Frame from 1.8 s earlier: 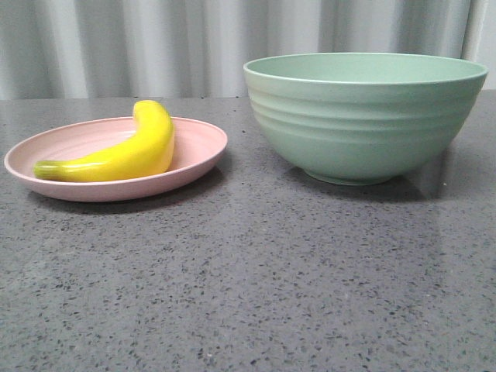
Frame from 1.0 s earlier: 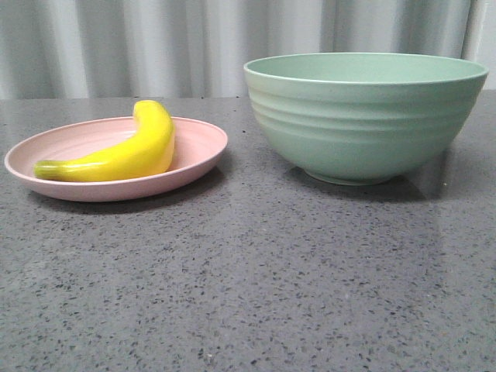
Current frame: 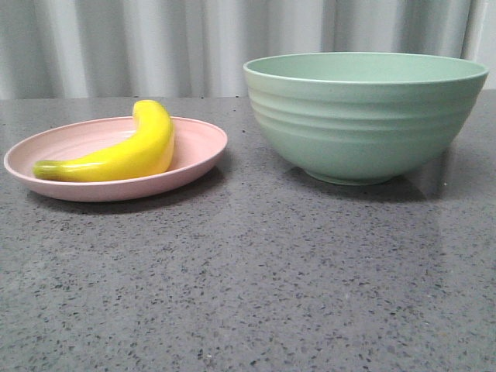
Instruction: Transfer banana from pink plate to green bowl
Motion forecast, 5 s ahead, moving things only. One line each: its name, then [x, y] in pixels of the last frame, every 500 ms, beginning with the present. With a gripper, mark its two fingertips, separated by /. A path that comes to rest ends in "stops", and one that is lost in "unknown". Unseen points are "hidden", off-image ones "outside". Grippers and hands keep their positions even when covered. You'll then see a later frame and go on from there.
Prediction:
left black gripper: outside outside outside outside outside outside outside outside [145, 103]/[92, 109] [156, 129]/[112, 127] [167, 155]/[133, 145]

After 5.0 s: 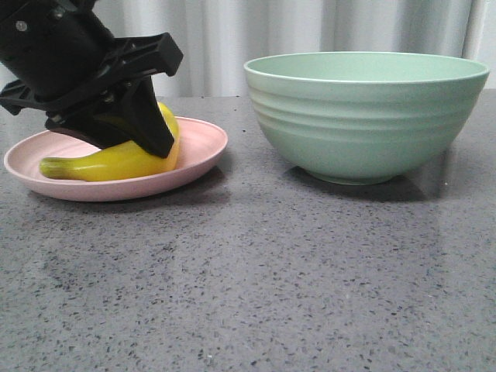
yellow banana: [130, 152] [147, 90] [164, 27] [206, 24] [208, 44] [214, 71] [234, 81] [300, 31] [368, 38] [400, 94] [399, 96]
left black gripper: [167, 155]/[133, 145] [184, 92]/[152, 83] [201, 30]/[171, 22] [247, 24]/[216, 17] [247, 46]/[219, 37] [257, 41]/[217, 41] [269, 31]/[217, 40] outside outside outside outside

